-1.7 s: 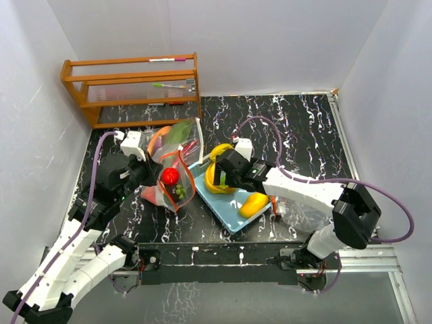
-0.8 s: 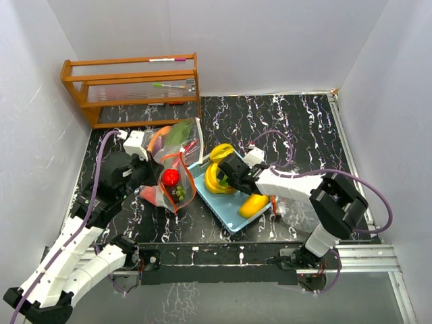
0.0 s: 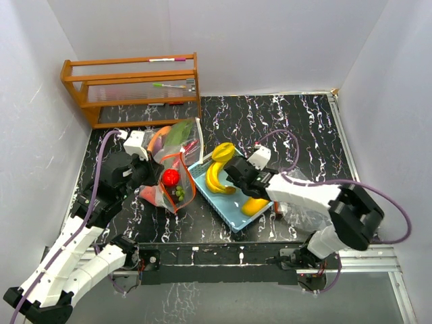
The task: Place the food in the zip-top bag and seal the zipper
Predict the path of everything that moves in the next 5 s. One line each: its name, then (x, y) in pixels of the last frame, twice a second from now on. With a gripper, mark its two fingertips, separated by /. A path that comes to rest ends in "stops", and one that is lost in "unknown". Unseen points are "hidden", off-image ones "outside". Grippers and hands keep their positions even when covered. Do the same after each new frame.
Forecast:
green starfruit: hidden hidden (176, 173) (172, 171) (166, 175) (165, 177) (164, 178) (162, 179) hidden (157, 195) (190, 204)
zip-top bag of fruit: (169, 184) (169, 184) (168, 184) (169, 184) (170, 184) (170, 184) (168, 180) (165, 174) (164, 176) (168, 186) (194, 196)
watermelon slice: (153, 195) (153, 194) (153, 194) (154, 195) (156, 195) (156, 194) (164, 195) (175, 195) (174, 201) (168, 211) (207, 221)
green grapes: (180, 193) hidden hidden hidden (181, 194) (179, 195) (173, 195) (165, 193) hidden hidden hidden
dark purple plum: (171, 192) hidden hidden hidden hidden (172, 197) (168, 193) (162, 188) hidden (170, 191) (196, 198)
robot's left gripper: (162, 165)/(163, 165) (164, 165)/(165, 165) (166, 165)/(167, 165) (163, 166)/(164, 166) (161, 164)/(162, 165) (161, 164)/(162, 164) (161, 164)/(162, 164) (157, 160)/(157, 161) (147, 163)/(148, 163) (140, 175)/(161, 178) (132, 153)/(159, 156)
robot's right gripper: (233, 174)/(245, 180) (212, 167)/(223, 164) (171, 186)/(180, 177) (169, 186)/(179, 178) (157, 179)/(177, 167) (178, 176)/(198, 167) (186, 196)/(196, 193) (170, 176)/(171, 176) (162, 167)/(163, 167) (187, 179)/(188, 178) (201, 184)/(203, 183)

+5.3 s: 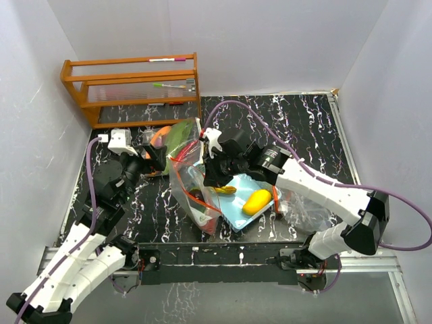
green starfruit: (189, 205) (191, 207) (193, 210) (200, 217) (204, 221) (201, 223) (191, 223) (179, 215) stops
zip-top bag of fruit: (194, 197) (198, 198) (202, 200) (210, 206) (212, 210) (213, 211) (206, 208) (198, 203) stops
red toy tomato: hidden hidden hidden hidden hidden (208, 217) (200, 212) (187, 205) stops
watermelon slice: (207, 223) (209, 223) (211, 225) (218, 233) (222, 237) (224, 237) (217, 231) (208, 219) stops
green grapes: (194, 191) (198, 192) (204, 192) (211, 200) (213, 205) (213, 207) (213, 200) hidden hidden hidden hidden
dark purple plum: (196, 198) (200, 197) (206, 198) (214, 207) (215, 212) (217, 213) (214, 204) (202, 195) stops
robot's left gripper: (143, 145)/(165, 145) (151, 153)/(168, 164) (176, 166)/(187, 182) (173, 167)/(185, 184) (188, 173)/(196, 191) (197, 187)/(197, 188) (184, 181)/(184, 182) (181, 186)/(182, 187) stops
robot's right gripper: (204, 183)/(205, 182) (210, 181)/(211, 180) (213, 182)/(214, 181) (222, 194)/(222, 192) (222, 199)/(222, 197) (223, 199)/(223, 197) (226, 185)/(235, 171) (205, 175)/(209, 156) (190, 177)/(189, 158) (177, 186)/(175, 169) (177, 181)/(176, 168)

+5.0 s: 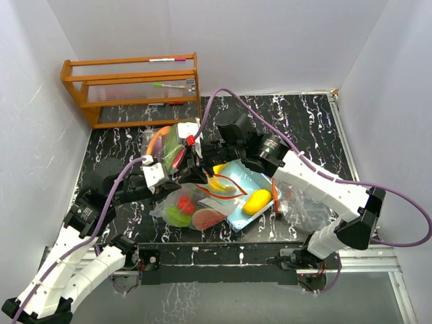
green starfruit: (178, 216) (178, 216) (176, 218) (164, 217) (162, 214) (164, 212) (165, 209) (174, 214) (179, 217) (177, 211) (173, 208)
zip-top bag of fruit: (198, 203) (198, 203) (195, 204) (188, 205) (187, 203) (188, 201) (190, 202) (195, 206) (199, 208) (198, 205) (197, 203)
red toy tomato: (186, 205) (186, 205) (184, 206) (175, 206) (173, 204) (174, 201) (176, 200) (184, 206) (188, 207) (188, 203) (184, 200)
watermelon slice: (208, 219) (208, 219) (207, 219) (195, 221) (194, 219) (195, 216) (196, 218) (205, 223) (210, 225) (208, 220) (203, 217)
green grapes: hidden hidden hidden (182, 198) hidden hidden hidden hidden hidden (198, 194) hidden
dark purple plum: (202, 196) (202, 196) (200, 196) (193, 201) (192, 202) (193, 201) (194, 201) (201, 203) (205, 204) (204, 201) (201, 199)
robot's left gripper: (182, 185)/(182, 186) (182, 185)/(182, 186) (180, 184)/(181, 185) (177, 182)/(178, 183) (175, 180)/(176, 181) (175, 179)/(175, 179) (175, 179)/(175, 180) (166, 165)/(179, 186) (181, 170)/(186, 182) (184, 177)/(185, 178) (184, 180)/(184, 181)
robot's right gripper: (177, 181)/(176, 168) (179, 182)/(178, 173) (178, 178)/(178, 175) (182, 177)/(182, 173) (185, 185)/(188, 166) (180, 185)/(184, 163) (180, 180)/(180, 178) (185, 186)/(185, 184) stops

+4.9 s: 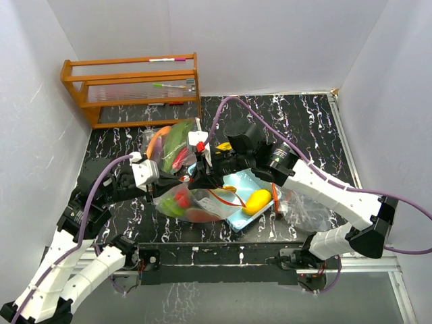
green starfruit: (172, 206) (182, 219) (181, 216) (181, 219) stops
red toy tomato: (183, 198) (190, 209) (190, 205) (190, 208) (189, 208) stops
watermelon slice: (202, 215) (213, 225) (213, 220) (212, 224) (211, 223) (210, 222) stops
robot's left gripper: (183, 179)/(184, 180) (187, 180)/(188, 184) (183, 170)/(188, 195) (188, 173)/(190, 181) (190, 178)/(190, 179) (187, 178)/(187, 179) stops
robot's right gripper: (187, 187)/(187, 184) (188, 185)/(187, 183) (188, 185)/(188, 183) (188, 185)/(188, 183) (188, 184)/(188, 182) (195, 190)/(196, 168) (187, 188)/(188, 171) (184, 181)/(185, 170) (184, 179)/(185, 169) (183, 176)/(184, 168) (182, 175)/(183, 173)

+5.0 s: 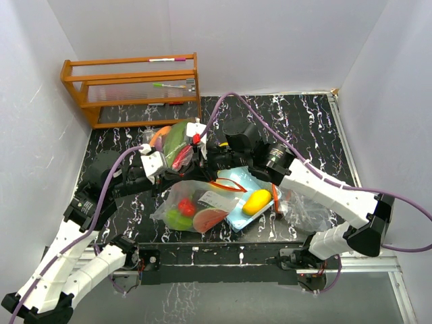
green starfruit: (179, 219) (173, 222) (163, 202) (157, 189) (155, 183) (153, 180) (148, 176) (141, 156) hidden (128, 173) hidden
zip-top bag of fruit: (196, 205) (192, 205) (184, 194) (178, 185) (175, 178) (172, 172) (163, 155) (146, 139) (130, 138) (120, 151) (107, 147)
red toy tomato: (186, 208) (182, 209) (173, 194) (167, 184) (165, 178) (162, 174) (155, 167) hidden (121, 163) hidden hidden
watermelon slice: (209, 220) (205, 220) (191, 211) (184, 204) (180, 198) (179, 192) (174, 167) (154, 137) hidden hidden (122, 141)
green grapes: (197, 196) hidden hidden hidden hidden hidden (163, 156) hidden hidden hidden hidden
dark purple plum: (201, 199) (198, 200) (188, 194) (181, 187) (177, 181) (174, 174) (169, 155) hidden hidden hidden hidden
robot's left gripper: (184, 176)/(185, 177) (181, 174)/(181, 175) (175, 167)/(176, 168) (166, 152)/(166, 152) (156, 141)/(157, 141) (154, 138)/(155, 138) (147, 125)/(148, 126) (124, 92)/(125, 92) (136, 112)/(151, 115) (149, 129)/(174, 134) (172, 159)/(191, 166)
robot's right gripper: (182, 175)/(183, 173) (186, 174)/(186, 172) (197, 181)/(198, 178) (208, 187)/(209, 184) (215, 191)/(216, 189) (216, 192)/(219, 187) (216, 182)/(232, 165) (222, 177)/(240, 161) (226, 181)/(244, 165) (237, 175)/(263, 171) (265, 189)/(289, 196)

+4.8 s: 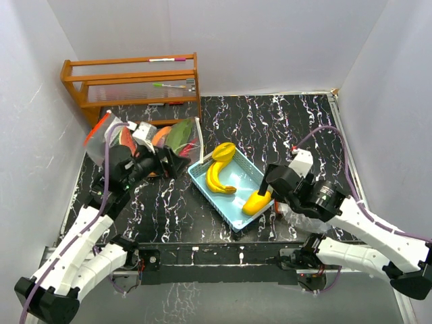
zip-top bag of fruit: (111, 142) (101, 156) (97, 161) stops
watermelon slice: (126, 140) (115, 144) (111, 146) (111, 146) (111, 146) (111, 146) (111, 146) (111, 146) (111, 146) hidden hidden
empty zip-top bag: (302, 201) (302, 201) (301, 201) (300, 193) (280, 176) (251, 164) (237, 165) (234, 162) (223, 153) (176, 151) (150, 167)
robot's left gripper: (170, 151)/(189, 158) (171, 160)/(189, 168) (171, 162)/(189, 170) (171, 164)/(189, 172) (171, 159)/(189, 167) (194, 158)/(202, 161) (206, 153)/(210, 152) (218, 155)/(220, 154) (204, 143)/(205, 143) (170, 145)/(171, 145) (125, 151)/(126, 151)
robot's right gripper: (262, 185)/(288, 192) (269, 191)/(286, 196) (274, 189)/(282, 191) (277, 189)/(279, 189) (270, 151)/(272, 152) (249, 153)/(250, 152) (239, 156)/(239, 155) (238, 157)/(239, 157) (254, 159)/(256, 159) (243, 166)/(257, 161) (231, 170)/(247, 169)

